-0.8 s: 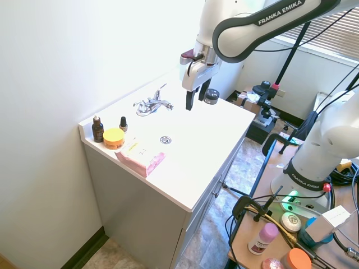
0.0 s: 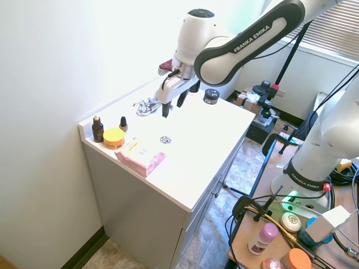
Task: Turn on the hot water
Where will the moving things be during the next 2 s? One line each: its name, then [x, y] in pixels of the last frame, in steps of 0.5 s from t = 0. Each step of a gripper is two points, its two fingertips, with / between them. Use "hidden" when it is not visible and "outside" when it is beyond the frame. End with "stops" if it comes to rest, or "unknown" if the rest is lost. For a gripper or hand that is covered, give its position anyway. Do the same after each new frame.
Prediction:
robot gripper: [165, 117]/[179, 107] [147, 114]/[162, 105] [129, 111]/[145, 103] [118, 110]/[134, 103] [121, 113]/[137, 107]

